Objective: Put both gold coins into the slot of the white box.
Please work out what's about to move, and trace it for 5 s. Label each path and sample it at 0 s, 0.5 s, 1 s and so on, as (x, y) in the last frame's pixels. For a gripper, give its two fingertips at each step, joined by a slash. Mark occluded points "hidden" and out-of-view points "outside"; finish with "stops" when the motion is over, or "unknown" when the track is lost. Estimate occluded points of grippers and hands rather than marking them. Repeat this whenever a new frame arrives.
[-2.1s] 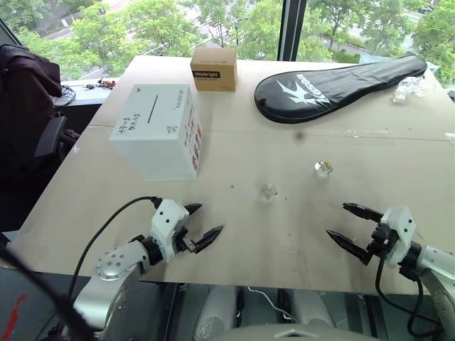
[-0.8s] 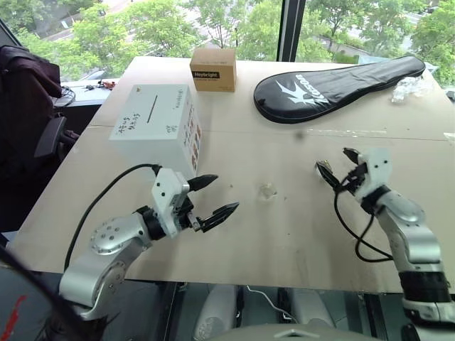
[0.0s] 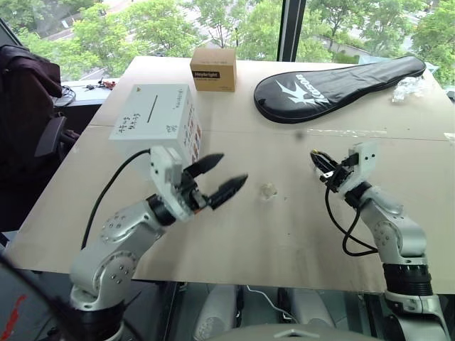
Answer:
gold coin: (316, 156) (267, 120) (251, 111) (249, 107) (248, 110) (245, 106) (203, 72) (150, 59) (148, 97) (146, 107) hidden
left gripper: (224, 154)/(248, 175) (233, 101)/(238, 94) (242, 100)/(238, 92) (241, 105)/(239, 99) (241, 110)/(240, 107) (236, 106)/(235, 103) (196, 71)/(196, 68) (146, 56)/(148, 56) (145, 95)/(148, 95) (140, 105)/(150, 105) (148, 87)/(176, 95)
right gripper: (315, 151)/(311, 153) (266, 118)/(263, 116) (250, 109)/(247, 107) (248, 105)/(245, 102) (244, 109)/(240, 104) (242, 116)/(236, 108) (262, 112)/(255, 116) (285, 96)/(268, 126) (278, 96)/(264, 130) (277, 94)/(264, 128) (277, 134)/(264, 163)

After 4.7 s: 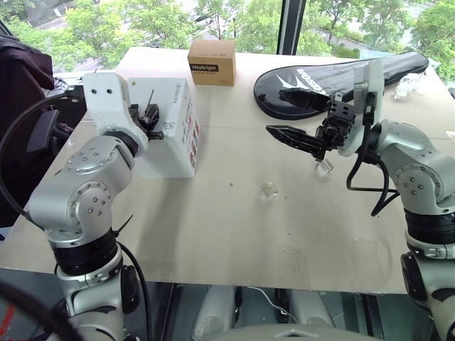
gold coin: (268, 190) (268, 190) (267, 182) (261, 146) (246, 99) (234, 98) (230, 95) (226, 92) (214, 90) (171, 85) (147, 103)
left gripper: (134, 105)/(156, 104) (156, 75)/(189, 89) (184, 139)/(206, 159) (202, 145)/(212, 157) (207, 92)/(206, 82) (216, 85)/(215, 73) (217, 85)/(216, 77) (219, 86)/(218, 81) (212, 86)/(211, 84) (168, 81)/(171, 81) (143, 96)/(147, 96)
right gripper: (279, 93)/(266, 127) (276, 161)/(262, 187) (268, 169)/(262, 180) (261, 142)/(259, 143) (250, 94)/(247, 91) (236, 91)/(234, 88) (232, 88)/(229, 85) (227, 85)/(225, 82) (231, 85)/(227, 84) (265, 89)/(256, 100) (264, 109)/(257, 131)

